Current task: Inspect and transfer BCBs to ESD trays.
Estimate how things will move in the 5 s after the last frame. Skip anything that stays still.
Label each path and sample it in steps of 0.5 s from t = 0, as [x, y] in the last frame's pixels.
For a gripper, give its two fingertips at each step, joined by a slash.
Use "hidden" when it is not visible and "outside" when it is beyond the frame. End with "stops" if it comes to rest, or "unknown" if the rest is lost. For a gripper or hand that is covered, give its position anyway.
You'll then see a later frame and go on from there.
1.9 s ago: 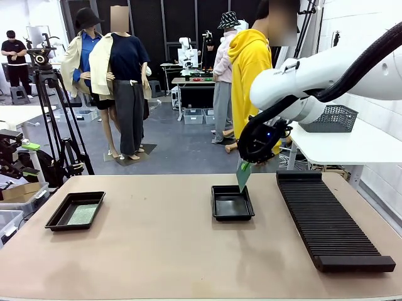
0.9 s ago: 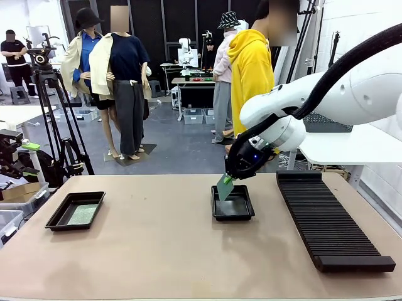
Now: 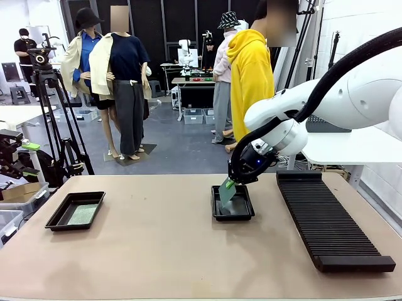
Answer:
green circuit board: [227, 192] [227, 195] [226, 197] [226, 200] [228, 204] [230, 206] stops
robot's left gripper: [38, 150]/[38, 173] [38, 150]/[38, 173] [38, 150]/[38, 173] [38, 150]/[38, 173] [38, 150]/[38, 173] [38, 150]/[38, 173] [38, 150]/[38, 173] [38, 150]/[38, 173] [47, 148]/[48, 171] [86, 145]/[81, 167] [117, 143]/[109, 164]
robot's right gripper: [229, 187]/[228, 187] [228, 187]/[228, 187] [228, 188]/[228, 188] [230, 192]/[224, 189] [243, 184]/[225, 177] [257, 185]/[233, 179] [257, 184]/[232, 178] [257, 184]/[232, 178] [258, 182]/[234, 176] [282, 167]/[259, 158] [310, 161]/[291, 144]

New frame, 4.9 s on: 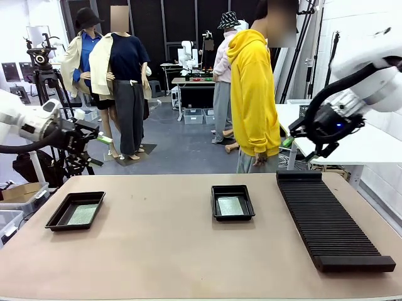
robot's left gripper: [111, 143]/[103, 164] [144, 142]/[132, 162] [177, 147]/[158, 164] [198, 166]/[175, 178] [217, 174]/[193, 184] [224, 177]/[202, 187] [222, 185]/[200, 195] [223, 191]/[202, 200] [225, 192]/[205, 200] [224, 198]/[212, 203] [219, 202]/[217, 203]
robot's right gripper: [306, 161]/[286, 146] [321, 162]/[307, 141] [325, 163]/[318, 139] [332, 164]/[328, 140] stops

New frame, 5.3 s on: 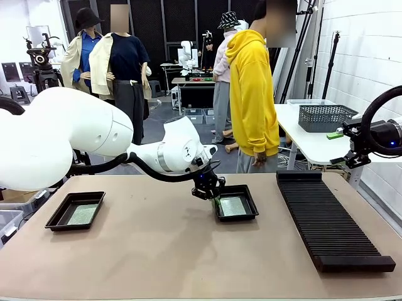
green circuit board: [232, 206] [228, 204] [223, 202] [203, 208] [181, 210] [158, 212] [141, 214] [134, 214] stops
black plastic tray: [235, 203] [230, 200] [225, 198] [205, 204] [181, 206] [156, 207] [136, 209] [129, 210] stops
robot's left gripper: [218, 203]/[218, 203] [218, 203]/[218, 203] [210, 199]/[210, 200] [188, 204]/[188, 205] [164, 205]/[163, 205] [139, 205]/[138, 205] [122, 207]/[121, 207] [110, 209]/[109, 209] [112, 208]/[109, 208] [115, 199]/[101, 201] [121, 194]/[95, 198]

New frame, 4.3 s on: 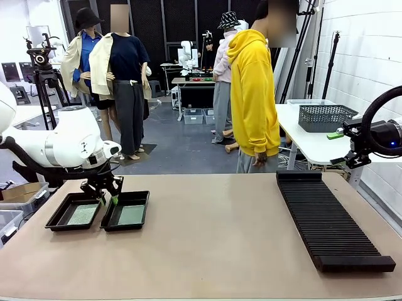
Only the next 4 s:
robot's left gripper: [114, 203]/[105, 205] [119, 195]/[97, 198] [121, 194]/[95, 198] [121, 194]/[95, 198] [121, 194]/[95, 198] [109, 175]/[87, 188] [81, 156]/[69, 178] [56, 152]/[53, 176] [55, 152]/[54, 175]

